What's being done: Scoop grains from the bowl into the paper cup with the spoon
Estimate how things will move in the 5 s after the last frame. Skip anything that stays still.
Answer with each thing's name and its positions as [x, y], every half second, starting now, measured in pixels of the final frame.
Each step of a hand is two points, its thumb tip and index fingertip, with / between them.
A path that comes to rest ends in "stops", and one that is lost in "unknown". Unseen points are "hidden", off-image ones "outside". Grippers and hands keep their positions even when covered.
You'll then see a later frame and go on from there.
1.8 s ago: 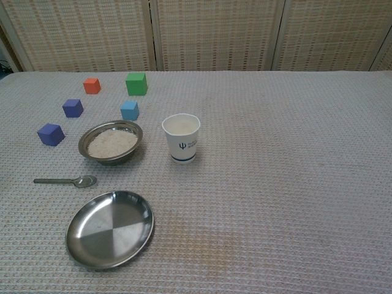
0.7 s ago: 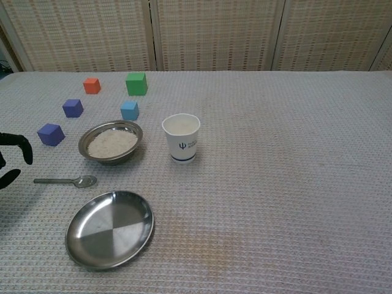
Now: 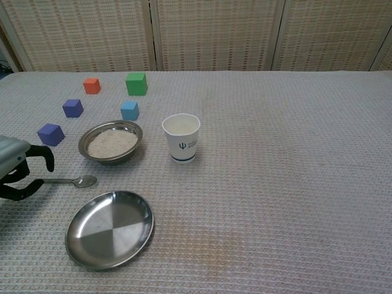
metal spoon: [68, 181] [68, 181] [68, 181] [62, 179] [58, 163] [63, 134] [78, 130] [88, 132] [89, 134] [90, 139] [93, 142]
robot hand: [43, 181]/[51, 171] [51, 182]/[58, 173] [49, 185]/[54, 178] [44, 181]/[48, 175] [39, 164]/[42, 158] [41, 134]/[44, 127] [56, 126]/[58, 119] [70, 125]/[74, 119] [74, 126]/[78, 121] [75, 132]/[79, 127] [76, 135]/[80, 129]

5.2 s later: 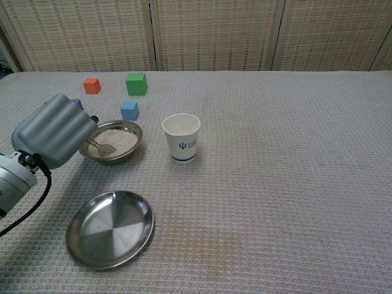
metal spoon: [94, 143] [97, 140] [99, 128] [90, 117] [117, 112] [144, 113] [158, 114] [168, 112] [163, 107] [151, 124] [125, 201]
robot hand: [76, 136]/[80, 130] [79, 134]/[83, 127] [77, 126]/[79, 120] [70, 119]/[71, 114] [96, 113]/[98, 108] [122, 113]/[124, 108] [136, 110]/[138, 104] [147, 104]/[150, 96] [143, 98]/[147, 91] [127, 119]/[130, 112] [101, 197]/[106, 191]

